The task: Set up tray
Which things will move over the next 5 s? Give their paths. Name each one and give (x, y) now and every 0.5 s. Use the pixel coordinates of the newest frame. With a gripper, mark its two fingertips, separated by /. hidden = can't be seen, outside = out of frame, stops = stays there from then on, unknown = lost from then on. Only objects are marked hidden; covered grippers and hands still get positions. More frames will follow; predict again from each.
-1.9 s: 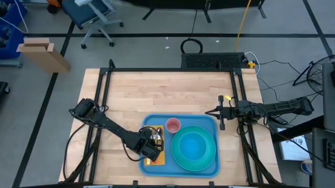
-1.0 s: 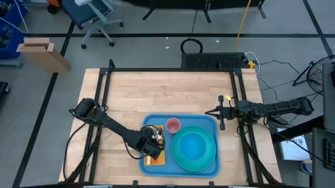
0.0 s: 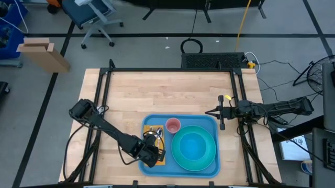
robot's left gripper: (158, 151)/(159, 151) (156, 154)/(156, 154) (154, 157)/(154, 157) (149, 162)/(149, 162) (149, 161)/(150, 161) (156, 146)/(156, 146) (161, 116)/(161, 116) (141, 109)/(141, 109) (135, 110)/(135, 110) stops

